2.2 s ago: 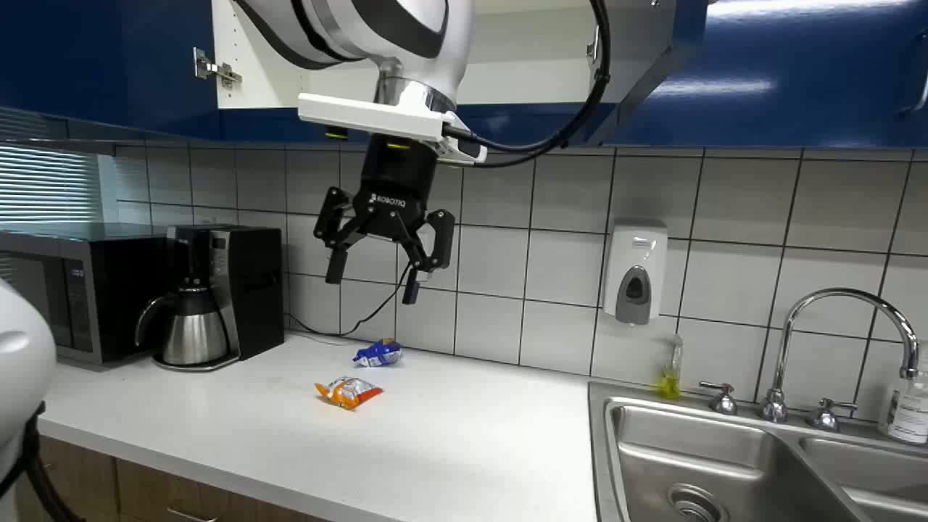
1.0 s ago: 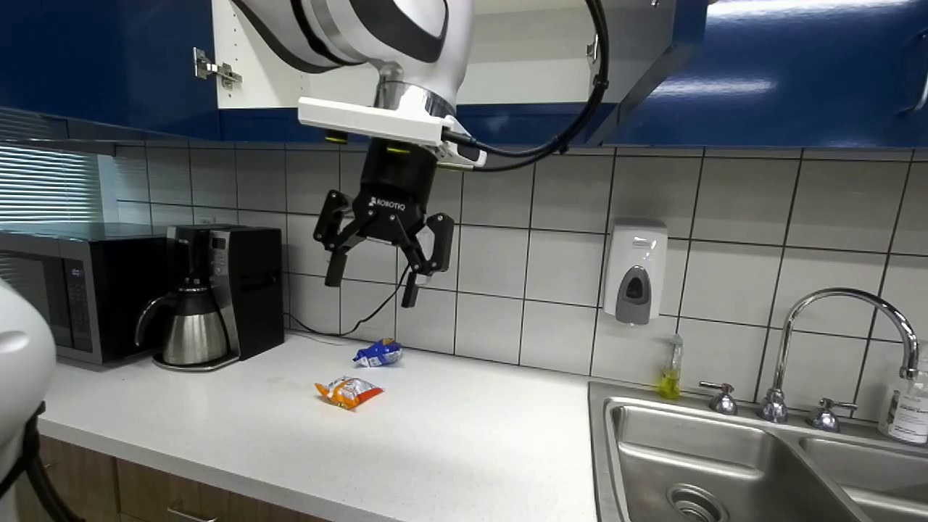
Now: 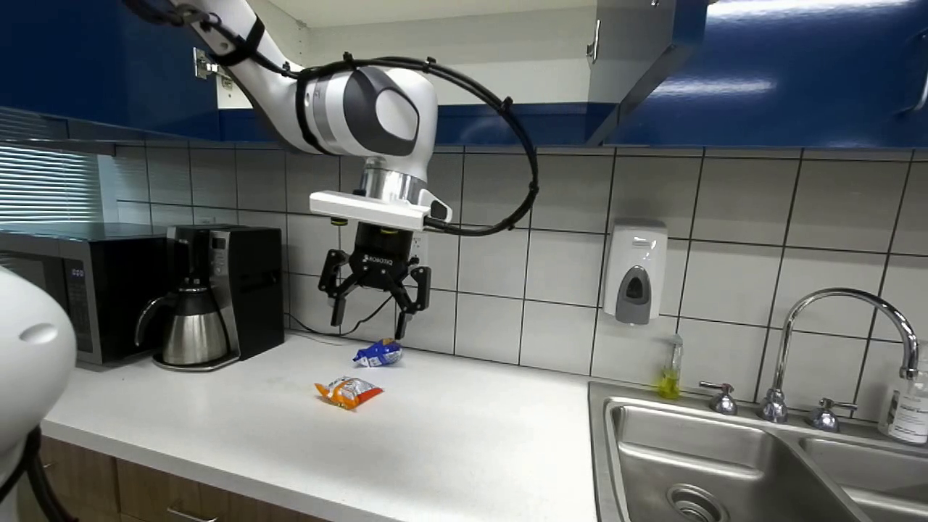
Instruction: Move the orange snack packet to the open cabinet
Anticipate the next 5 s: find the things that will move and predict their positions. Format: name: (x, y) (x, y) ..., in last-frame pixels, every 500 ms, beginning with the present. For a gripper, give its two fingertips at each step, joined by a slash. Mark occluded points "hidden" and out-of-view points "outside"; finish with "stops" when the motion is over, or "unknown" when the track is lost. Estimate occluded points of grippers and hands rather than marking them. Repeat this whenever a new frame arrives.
gripper: (399, 338)/(340, 327) (372, 352)/(318, 342) (363, 362)/(310, 353) (363, 362)/(312, 354) (363, 377)/(312, 369) (368, 382)/(320, 376) (364, 379)/(319, 375) (367, 385)/(324, 381) (372, 383)/(330, 381) stops

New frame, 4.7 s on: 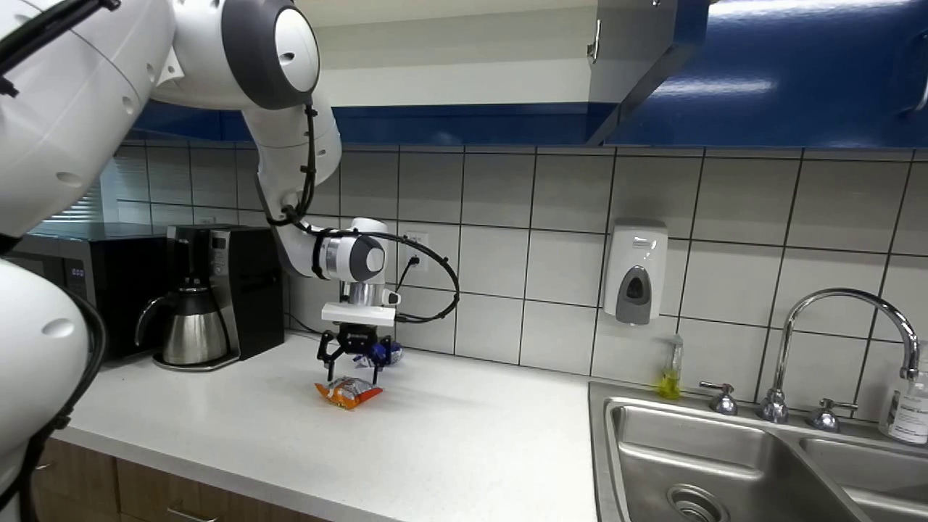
orange snack packet: (348, 393) (348, 393) (348, 393) (348, 393) (350, 392) (354, 390) (357, 388) (358, 386) (359, 378) (353, 371) (334, 368)
gripper: (373, 382)/(332, 381) (372, 386)/(331, 385) (374, 386)/(334, 386) (373, 386)/(335, 386) (368, 390)/(342, 390) (359, 388)/(355, 388) (358, 387)/(358, 387) (359, 385)/(358, 385) (361, 376)/(360, 376) (353, 370)/(353, 370) (334, 366)/(333, 366)

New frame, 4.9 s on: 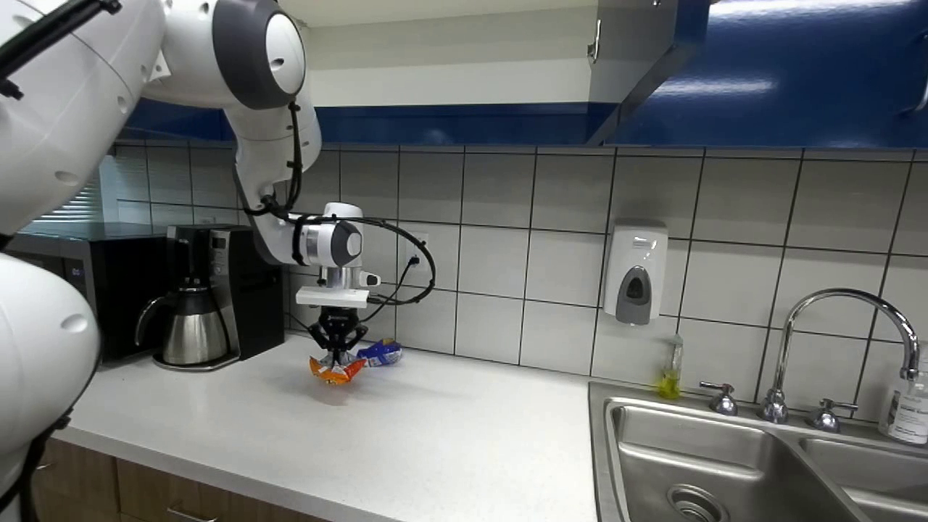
orange snack packet: (336, 368) (315, 368) (295, 370) (278, 370) (271, 359) (274, 333) (280, 297) (285, 264) (281, 240) (279, 218) (282, 195)
gripper: (337, 367)/(337, 367) (314, 366)/(313, 366) (292, 368)/(292, 368) (272, 369)/(271, 369) (267, 359)/(266, 359) (269, 332)/(268, 332) (277, 294)/(276, 294) (280, 261)/(280, 261) (276, 236)/(276, 236) (271, 215)/(270, 215) (280, 190)/(279, 190)

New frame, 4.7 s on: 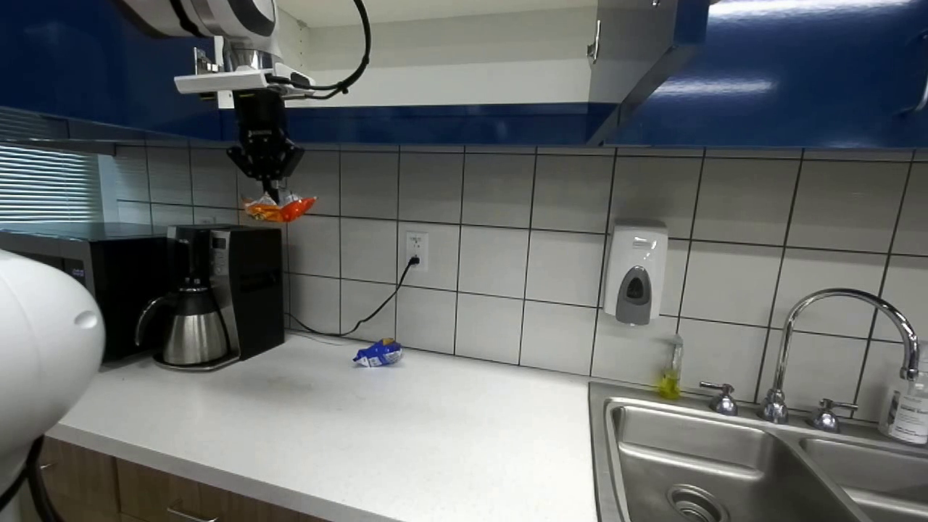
orange snack packet: (280, 207) (284, 185) (289, 163) (293, 141) (294, 118) (302, 107) (320, 102) (347, 101) (375, 99) (388, 100) (386, 98)
gripper: (274, 204)/(273, 204) (283, 179)/(283, 179) (287, 157)/(287, 157) (289, 137)/(289, 138) (291, 115)/(291, 115) (289, 98)/(289, 98) (316, 96)/(316, 96) (334, 82)/(334, 82) (375, 95)/(374, 95) (399, 102)/(389, 106) (416, 93)/(386, 108)

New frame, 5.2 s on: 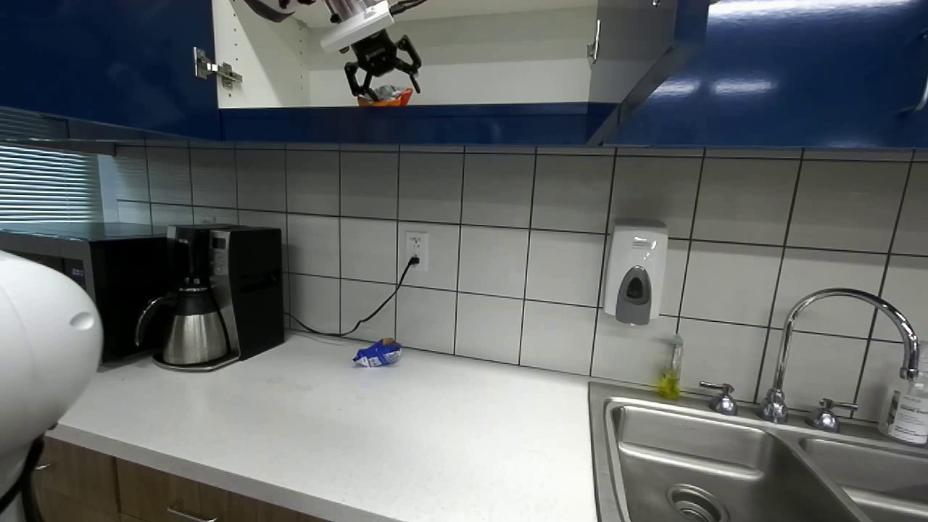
gripper: (417, 92)/(383, 109) (413, 89)/(378, 107) (404, 77)/(369, 97) (401, 70)/(367, 92) (391, 59)/(358, 83) (375, 64)/(339, 88) (351, 97)/(313, 121) (341, 194)/(296, 207) (327, 282)/(279, 282) (309, 333)/(260, 325) (309, 334)/(260, 326)

